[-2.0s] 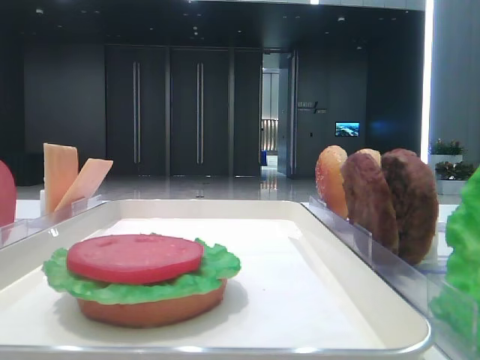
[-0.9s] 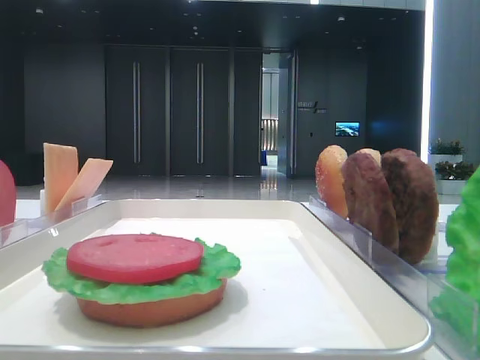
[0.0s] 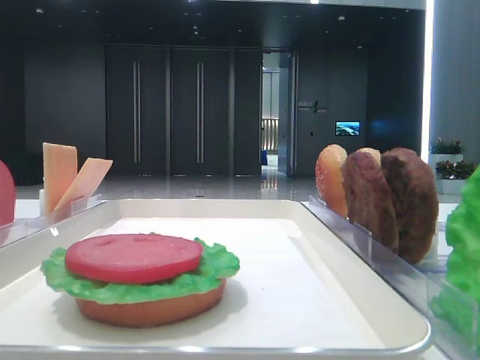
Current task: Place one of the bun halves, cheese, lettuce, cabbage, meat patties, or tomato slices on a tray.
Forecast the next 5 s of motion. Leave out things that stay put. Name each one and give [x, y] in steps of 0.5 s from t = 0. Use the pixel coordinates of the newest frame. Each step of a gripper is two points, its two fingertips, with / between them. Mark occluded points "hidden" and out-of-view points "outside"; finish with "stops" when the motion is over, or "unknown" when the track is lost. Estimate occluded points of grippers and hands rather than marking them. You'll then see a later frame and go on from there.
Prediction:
robot's right gripper: outside outside [416, 40]/outside [312, 49]/[385, 78] [272, 97]/[343, 122] [265, 126]/[334, 148] [270, 148]/[338, 166] [274, 161]/[340, 176] [286, 182]/[352, 192] [307, 185]/[354, 191] [321, 187]/[345, 190]

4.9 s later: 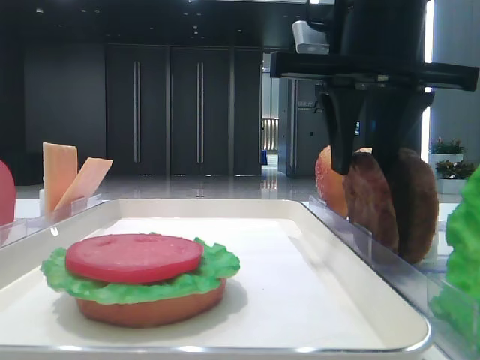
brown meat patty: [371, 205] [374, 203] [348, 150] [322, 97] [247, 51] [135, 34] [109, 109] [99, 171] [113, 186] [115, 195] [114, 197]
robot's right gripper: [316, 186]/[348, 190] [331, 188]/[345, 190] [333, 172]/[346, 173] [331, 82]/[344, 85] outside outside [78, 48]/[90, 64] [78, 126]/[91, 140] [95, 139]/[107, 153] [101, 146]/[113, 159] [95, 152]/[107, 166]

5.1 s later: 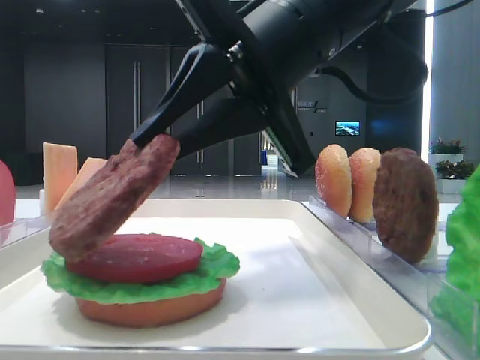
brown meat patty: [114, 197] [116, 200] [125, 213] [141, 238] stops
robot's right gripper: [96, 153]/[108, 166] [98, 155]/[110, 168] [106, 163]/[118, 175] [108, 154]/[166, 205] [206, 65]/[258, 111] [403, 58]/[456, 83] outside outside stops

